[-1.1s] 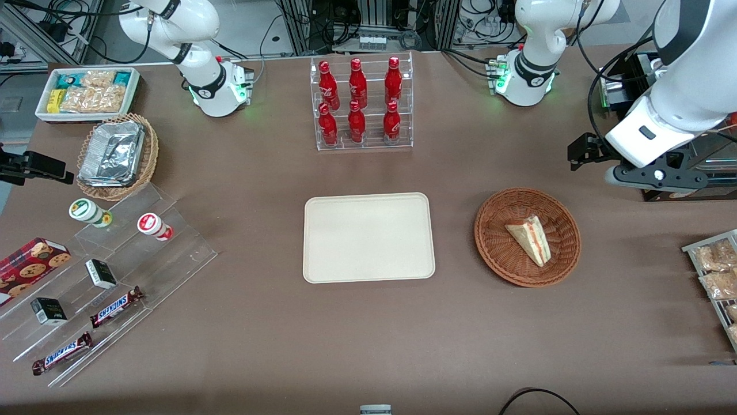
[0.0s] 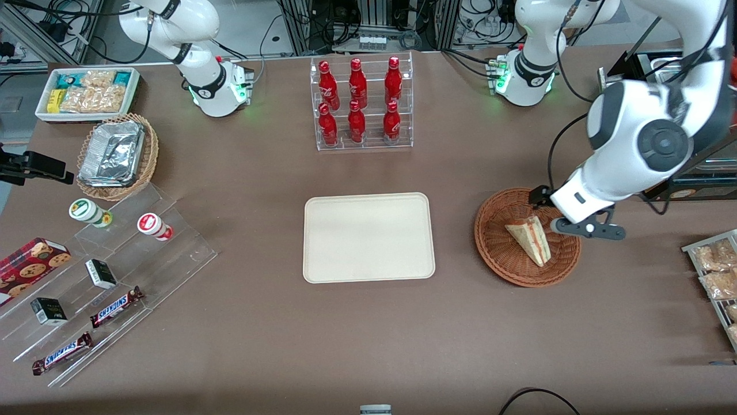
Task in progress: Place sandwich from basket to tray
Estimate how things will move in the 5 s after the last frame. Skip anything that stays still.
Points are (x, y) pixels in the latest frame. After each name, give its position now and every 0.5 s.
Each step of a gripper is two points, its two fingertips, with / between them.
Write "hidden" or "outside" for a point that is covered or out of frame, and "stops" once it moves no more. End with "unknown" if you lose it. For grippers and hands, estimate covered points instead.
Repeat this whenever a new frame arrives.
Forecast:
triangular sandwich: (530, 240) (530, 240) (530, 240) (531, 240) (534, 240) (530, 240) (480, 240) (434, 238) (393, 234) (376, 235) (375, 236)
gripper: (536, 206)/(574, 212) (524, 219)/(558, 219) (528, 232)/(552, 214) (522, 235)/(544, 216) (518, 237)/(534, 223) (532, 227)/(540, 222) (495, 223)/(500, 221) (415, 219)/(420, 217) (378, 217)/(383, 216) (372, 223)/(377, 222) (362, 228)/(382, 222)

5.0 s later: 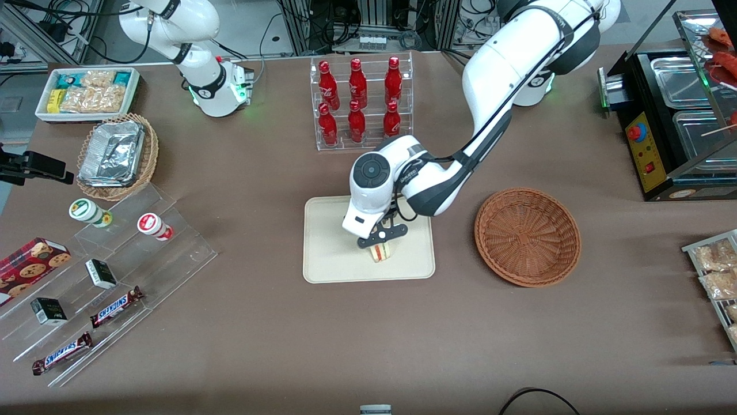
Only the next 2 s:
gripper: (362, 228)/(382, 222) (367, 226)/(400, 216) (438, 231)/(475, 226) (500, 230)/(541, 228) (557, 213)/(601, 220)

